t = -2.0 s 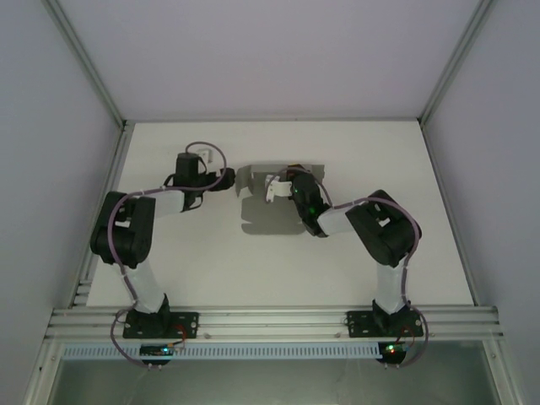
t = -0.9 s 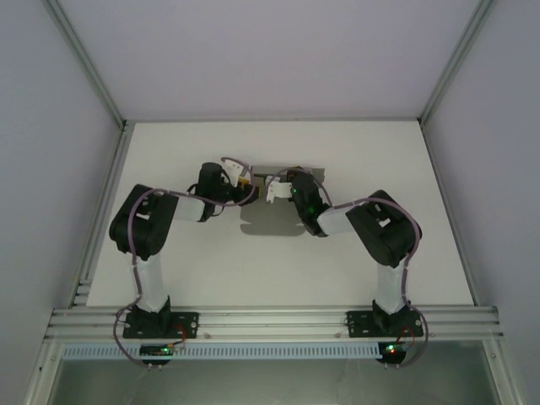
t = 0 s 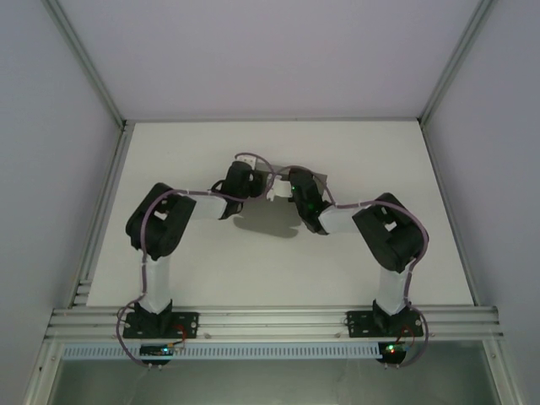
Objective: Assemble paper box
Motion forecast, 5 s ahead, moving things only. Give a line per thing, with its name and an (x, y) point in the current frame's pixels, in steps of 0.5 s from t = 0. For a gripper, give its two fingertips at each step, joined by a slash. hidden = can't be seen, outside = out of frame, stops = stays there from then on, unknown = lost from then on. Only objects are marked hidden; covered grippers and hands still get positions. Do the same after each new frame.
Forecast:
grey cardboard box blank: (277, 197) (276, 198) (275, 199) (274, 200) (273, 202) (273, 202) (273, 203) (273, 203) (272, 204) (271, 206) (269, 209)
robot's left gripper: (254, 174)/(259, 174) (253, 179)/(257, 179) (251, 181)/(254, 181) (244, 181)/(258, 182) (247, 181)/(261, 184) (239, 184)/(264, 192) (233, 185)/(253, 189) (249, 180)/(258, 183) (256, 179)/(257, 179) (251, 180)/(252, 180) (241, 183)/(248, 184)

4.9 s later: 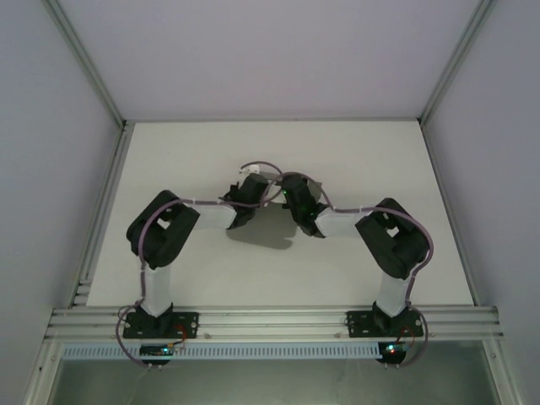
grey cardboard box blank: (269, 208) (265, 211) (257, 203) (257, 198) (255, 195) (252, 193) (255, 196) (255, 197) (255, 197) (257, 199) (257, 205)
robot's left gripper: (245, 182)/(251, 183) (243, 185)/(244, 185) (236, 180)/(237, 181) (245, 173)/(246, 173) (243, 170)/(244, 170) (237, 168)/(245, 167) (232, 176)/(249, 178) (231, 173)/(246, 175) (242, 171)/(246, 172) (240, 177)/(240, 177) (239, 184)/(240, 184)
robot's right gripper: (289, 176)/(289, 175) (284, 177)/(284, 177) (299, 174)/(320, 151) (289, 179)/(302, 168) (284, 178)/(284, 178) (279, 180)/(279, 179) (287, 180)/(288, 179) (287, 180)/(287, 180) (286, 181)/(287, 180) (284, 184)/(308, 168) (297, 163)/(326, 153)

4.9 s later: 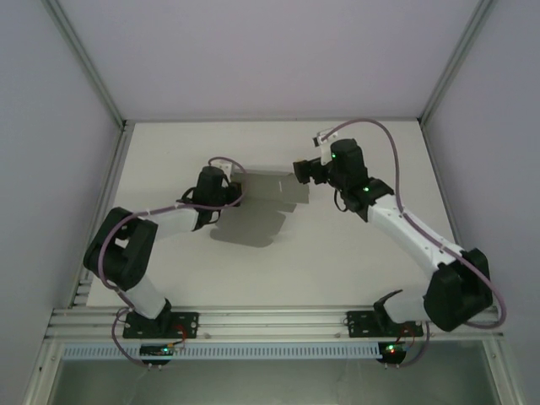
grey cardboard box blank: (257, 205) (254, 207) (254, 199) (254, 198) (258, 197) stops
robot's right gripper: (300, 159)/(330, 149) (287, 168)/(314, 157) (269, 179)/(295, 167) (277, 180)/(305, 168) (307, 200)/(337, 192) (295, 192)/(323, 185) (284, 182)/(309, 176) (276, 181)/(304, 173) (291, 176)/(319, 168) (295, 183)/(304, 179) (297, 180)/(302, 178)

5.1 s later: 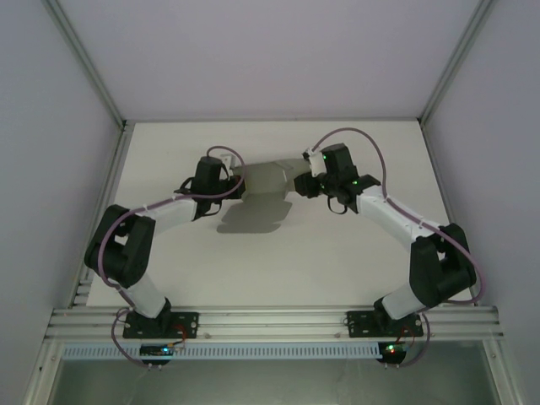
grey cardboard box blank: (260, 194) (259, 195) (259, 194) (259, 193) (258, 194) (257, 197) (257, 199) (253, 201) (250, 203) (251, 202) (255, 201)
robot's left gripper: (244, 180)/(244, 180) (244, 180)/(244, 180) (243, 180)/(244, 180) (242, 181)/(242, 181) (239, 182)/(239, 182) (242, 179)/(243, 179) (243, 179)/(244, 179) (241, 179)/(241, 179) (240, 179)/(240, 179) (236, 181)/(237, 181) (237, 190)/(237, 190)
robot's right gripper: (296, 180)/(303, 177) (298, 175)/(305, 172) (297, 173)/(302, 171) (296, 171)/(298, 170) (290, 167)/(292, 166) (298, 166)/(322, 157) (320, 169)/(338, 168) (276, 183)/(285, 179) (270, 186)/(281, 182) (264, 186)/(276, 181) (270, 193)/(282, 188)

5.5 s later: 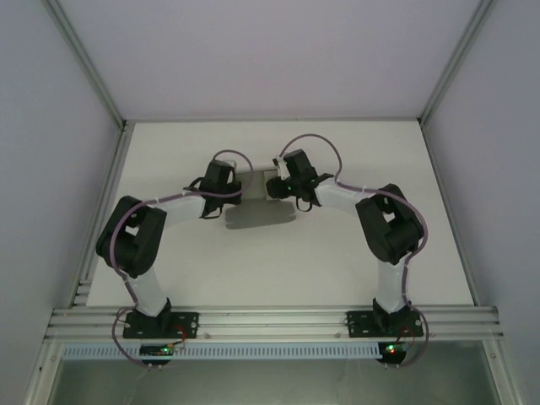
grey cardboard box blank: (259, 199) (262, 194) (267, 194) (271, 194) (270, 198) (268, 205) (269, 207) (268, 209) (269, 208) (272, 199) (271, 196)
robot's left gripper: (237, 187)/(238, 187) (238, 185)/(238, 185) (241, 184)/(242, 184) (246, 184)/(247, 184) (245, 184)/(246, 185) (246, 186)/(247, 186) (249, 188)/(250, 188) (250, 189)/(250, 189) (249, 190)/(250, 190) (248, 189)/(248, 189) (245, 187)/(246, 187)
robot's right gripper: (269, 185)/(279, 182) (274, 178)/(279, 177) (282, 177)/(284, 176) (284, 177)/(292, 176) (281, 181)/(290, 180) (279, 186)/(291, 184) (306, 184)/(320, 182) (296, 196)/(306, 193) (282, 197)/(292, 193) (281, 186)/(291, 185) (276, 181)/(286, 180)

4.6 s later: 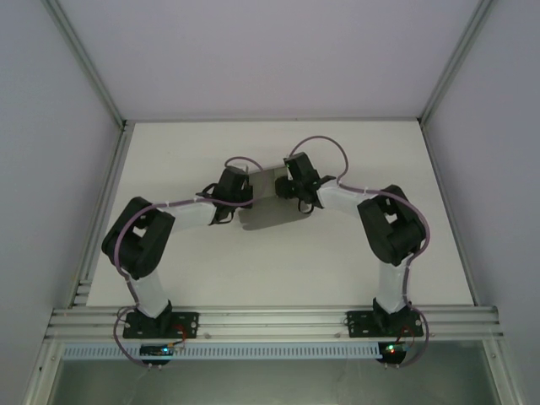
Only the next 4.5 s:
grey cardboard box blank: (273, 197) (271, 196) (272, 200) (274, 205) (275, 209) (274, 207) (275, 206) (279, 207) (283, 207) (285, 207)
robot's left gripper: (247, 189)/(248, 189) (245, 187)/(246, 187) (248, 185)/(249, 185) (250, 185)/(250, 185) (252, 193)/(252, 193) (249, 192)/(249, 192) (253, 193)/(254, 193) (257, 194)/(258, 194) stops
robot's right gripper: (280, 184)/(290, 183) (277, 181)/(286, 179) (280, 178)/(290, 177) (282, 178)/(294, 176) (283, 197)/(295, 194) (279, 191)/(287, 189) (290, 191)/(296, 191) (298, 194)/(302, 193) (298, 189)/(304, 189) (305, 187)/(307, 187)

